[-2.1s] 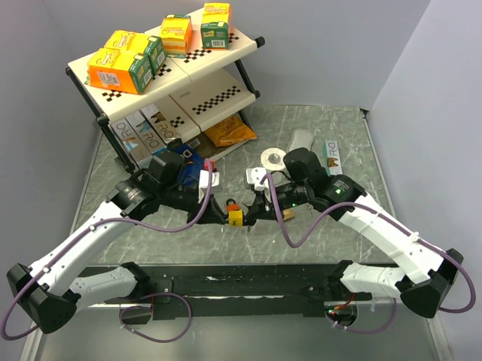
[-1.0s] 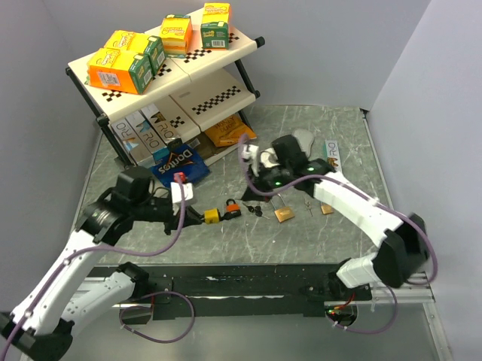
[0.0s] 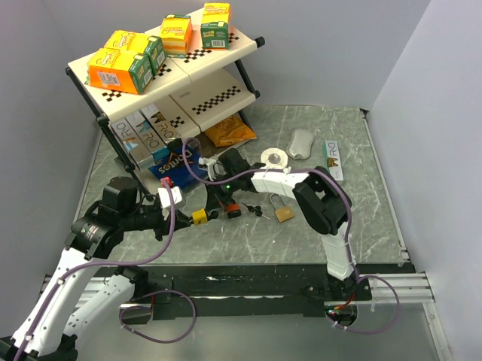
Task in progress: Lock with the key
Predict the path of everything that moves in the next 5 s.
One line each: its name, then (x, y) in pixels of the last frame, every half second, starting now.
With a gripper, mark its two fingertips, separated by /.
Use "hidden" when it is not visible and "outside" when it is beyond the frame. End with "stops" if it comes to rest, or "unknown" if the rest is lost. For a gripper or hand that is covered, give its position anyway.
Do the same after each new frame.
yellow padlock: (197, 217) (201, 217) (209, 217) (224, 229) (234, 236) (236, 241) (236, 242) (237, 245) (238, 248) (238, 253) (237, 256)
robot's left gripper: (190, 222)/(190, 222) (191, 223)/(191, 223) (198, 223)/(198, 223) (218, 231)/(218, 231) (226, 236)/(226, 236) (227, 241)/(227, 241) (227, 242)/(227, 242) (229, 245)/(229, 246) (229, 247)/(229, 247) (230, 254)/(230, 254) (230, 259)/(230, 259)
robot's right gripper: (207, 209)/(207, 209) (204, 209)/(210, 203) (243, 187)/(246, 174) (262, 231)/(258, 198) (256, 248)/(246, 216) (252, 248)/(243, 223) (255, 253)/(244, 228) (251, 250)/(243, 231) (250, 251)/(243, 236) (249, 255)/(243, 242) (248, 257)/(244, 249)

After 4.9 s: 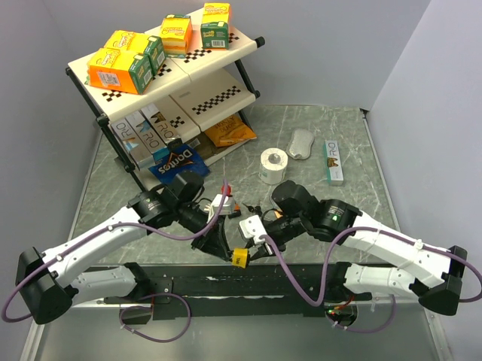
yellow padlock: (238, 257) (235, 251) (233, 239) (233, 230) (242, 210) (253, 175) (250, 164) (242, 163) (229, 180) (216, 198) (203, 212)
robot's left gripper: (230, 258)/(230, 258) (226, 251)/(226, 251) (222, 236)/(222, 236) (225, 231)/(225, 231) (228, 218)/(226, 232) (217, 184)/(231, 193) (230, 173)/(241, 164) (236, 170)/(245, 159) (238, 166)/(244, 159) (223, 176)/(231, 174) (199, 209)/(209, 211)
robot's right gripper: (248, 257)/(244, 247) (247, 253)/(241, 231) (248, 241)/(249, 216) (238, 243)/(237, 220) (237, 231)/(237, 223) (251, 181)/(256, 175) (246, 172)/(253, 167) (238, 169)/(245, 164) (235, 167)/(243, 162) (232, 178)/(251, 162) (244, 178)/(264, 160)

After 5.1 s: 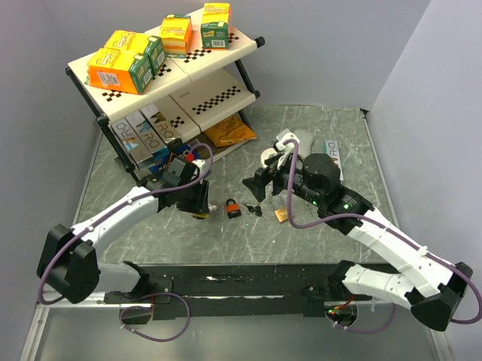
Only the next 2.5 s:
yellow padlock: (201, 213) (195, 212) stops
robot's left gripper: (197, 209)/(207, 211) (190, 209)/(200, 212) (187, 210)/(197, 213) (184, 207)/(203, 211) (204, 171)/(225, 183) (213, 149)/(234, 160)
robot's right gripper: (244, 179)/(264, 161) (244, 180)/(264, 162) (245, 182)/(265, 164) (245, 182)/(265, 164) (265, 169)/(288, 156) (293, 176)/(317, 172)

